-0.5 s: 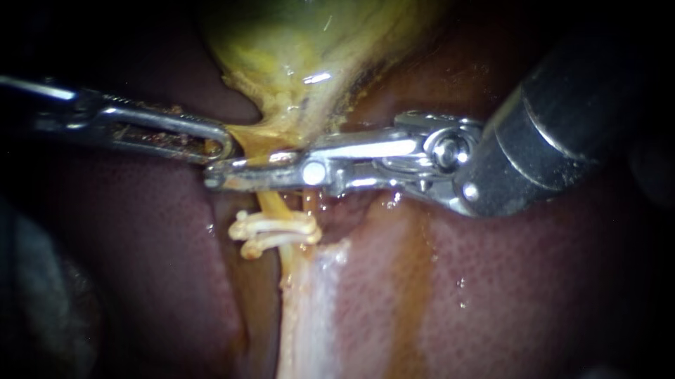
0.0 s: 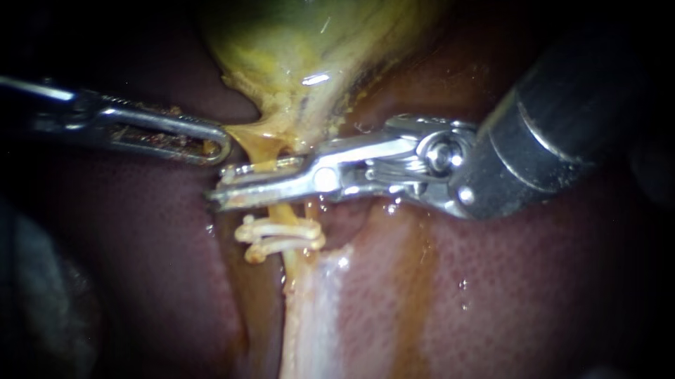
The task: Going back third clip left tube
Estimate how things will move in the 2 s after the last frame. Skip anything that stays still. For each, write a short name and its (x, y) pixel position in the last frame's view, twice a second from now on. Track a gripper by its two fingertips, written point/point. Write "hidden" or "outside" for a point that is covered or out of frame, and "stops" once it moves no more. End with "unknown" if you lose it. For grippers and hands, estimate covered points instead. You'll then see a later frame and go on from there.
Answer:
white surgical clip: (259, 172) (251, 186) stops
right gripper: (207, 198)/(223, 172) (207, 213)/(221, 177) (228, 213)/(239, 172) (295, 228)/(299, 174) (373, 246)/(370, 177)

